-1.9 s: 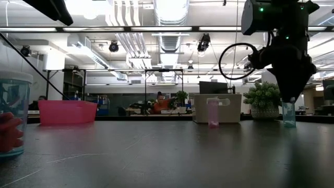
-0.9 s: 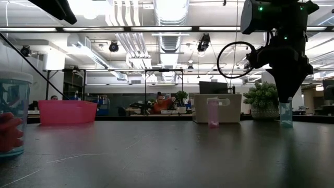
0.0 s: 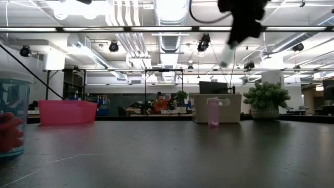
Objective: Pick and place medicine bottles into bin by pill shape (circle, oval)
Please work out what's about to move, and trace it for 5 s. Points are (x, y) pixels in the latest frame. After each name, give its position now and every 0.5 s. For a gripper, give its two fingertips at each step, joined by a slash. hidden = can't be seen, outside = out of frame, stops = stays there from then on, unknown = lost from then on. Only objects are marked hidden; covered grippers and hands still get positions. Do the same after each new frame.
teal medicine bottle: (228, 54) (179, 49) (149, 59) (138, 57) (136, 56) (139, 49) (143, 20) hidden hidden hidden (147, 10)
left gripper: (88, 4)/(91, 2) (103, 12)/(105, 11) (112, 36)/(114, 34) (125, 57)/(128, 55) (135, 66)/(138, 64) (139, 61)/(141, 59) (145, 34)/(146, 32) (149, 11)/(149, 8) (150, 10)/(150, 6) (149, 14)/(149, 10) (148, 15)/(148, 11)
right gripper: (229, 44)/(233, 47) (182, 41)/(185, 43) (153, 52)/(156, 53) (142, 51)/(145, 52) (140, 49)/(143, 50) (139, 37)/(145, 39) (152, 12)/(156, 10) outside (146, 2)/(149, 2) (142, 3)/(145, 4) (141, 6)/(144, 7)

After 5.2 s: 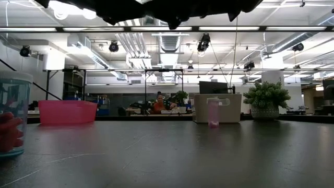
teal medicine bottle: (147, 10) (155, 31) (155, 31) (150, 33) (118, 54) (84, 81) hidden hidden hidden hidden hidden
left gripper: (147, 15)/(147, 11) (150, 14)/(149, 8) (157, 22)/(157, 19) (154, 25)/(154, 22) (122, 50)/(124, 48) (84, 78)/(91, 77) (66, 98)/(76, 97) (64, 107)/(74, 106) (65, 105)/(76, 104) (67, 99)/(81, 98) (69, 92)/(85, 92)
right gripper: (141, 8)/(145, 9) (151, 32)/(153, 29) (150, 32)/(153, 30) (152, 32)/(156, 36) (156, 39)/(159, 45) (158, 44)/(162, 50) (158, 44)/(162, 50) (158, 44)/(162, 51) (159, 46)/(163, 52) (161, 49)/(164, 55) (162, 52)/(166, 58)

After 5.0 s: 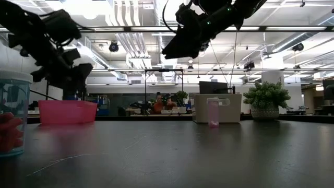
pink medicine bottle: (213, 113) (213, 113) (213, 113) (213, 113) (213, 113) (213, 113) (199, 95) (174, 78) (158, 61) (154, 51) (154, 51)
left gripper: (69, 92)/(85, 92) (93, 76)/(102, 72) (103, 69)/(109, 63) (106, 65)/(112, 59) (106, 65)/(112, 60) (106, 65)/(112, 60) (106, 65)/(112, 60) (111, 58)/(115, 51) (120, 45)/(117, 34) (136, 51)/(132, 44) (151, 53)/(148, 63)
right gripper: (162, 52)/(166, 58) (187, 63)/(191, 71) (214, 73)/(220, 80) (214, 94)/(221, 97) (211, 105)/(219, 105) (211, 108)/(218, 106) (199, 90)/(205, 88) (174, 70)/(178, 73) (159, 55)/(164, 58) (155, 43)/(162, 48) (156, 44)/(163, 49)

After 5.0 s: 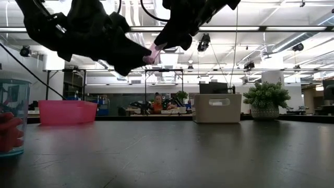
pink medicine bottle: (154, 51) (154, 52) (154, 50) (154, 25) (148, 10) (148, 8) (148, 9) (148, 10) (154, 24) (161, 42) (163, 45)
left gripper: (151, 53)/(148, 63) (153, 55)/(156, 63) (155, 53)/(157, 58) (155, 33)/(157, 39) (151, 15)/(154, 22) (151, 14)/(154, 21) (151, 14)/(154, 21) (150, 15)/(154, 22) (152, 19)/(155, 29) (153, 25)/(156, 36) (161, 31)/(160, 43)
right gripper: (156, 44)/(163, 49) (156, 44)/(163, 49) (153, 40)/(162, 47) (168, 1)/(167, 15) (162, 1)/(162, 13) (148, 2)/(153, 14) (145, 2)/(152, 14) (146, 6)/(151, 14) (152, 21)/(157, 27) (159, 40)/(165, 43) (160, 44)/(166, 46)

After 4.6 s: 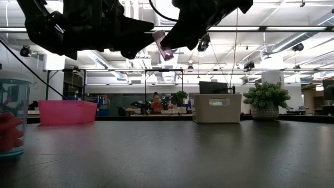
pink medicine bottle: (163, 45) (163, 45) (163, 45) (162, 45) (159, 53) (125, 67) (83, 82) hidden hidden hidden hidden
left gripper: (153, 26)/(156, 38) (163, 33)/(160, 44) (162, 31)/(160, 40) (162, 31)/(160, 39) (160, 39)/(158, 45) (124, 57)/(127, 60) (80, 76)/(90, 76) (73, 96)/(83, 95) (68, 108)/(78, 107) (65, 112)/(78, 111) (62, 112)/(81, 110)
right gripper: (161, 44)/(166, 46) (160, 44)/(166, 46) (160, 44)/(165, 46) (159, 42)/(166, 46) (160, 41)/(164, 48) (162, 45)/(166, 51) (164, 50)/(170, 54) (161, 47)/(167, 52) stops

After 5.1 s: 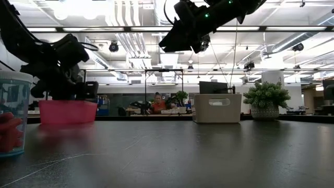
left gripper: (62, 110)/(81, 109) (66, 94)/(86, 93) (98, 73)/(107, 69) (121, 41)/(124, 34) outside outside outside outside outside outside outside
right gripper: (159, 45)/(165, 51) (160, 46)/(166, 52) (161, 48)/(167, 54) (161, 45)/(165, 51) (174, 27)/(171, 38) outside outside outside outside outside outside

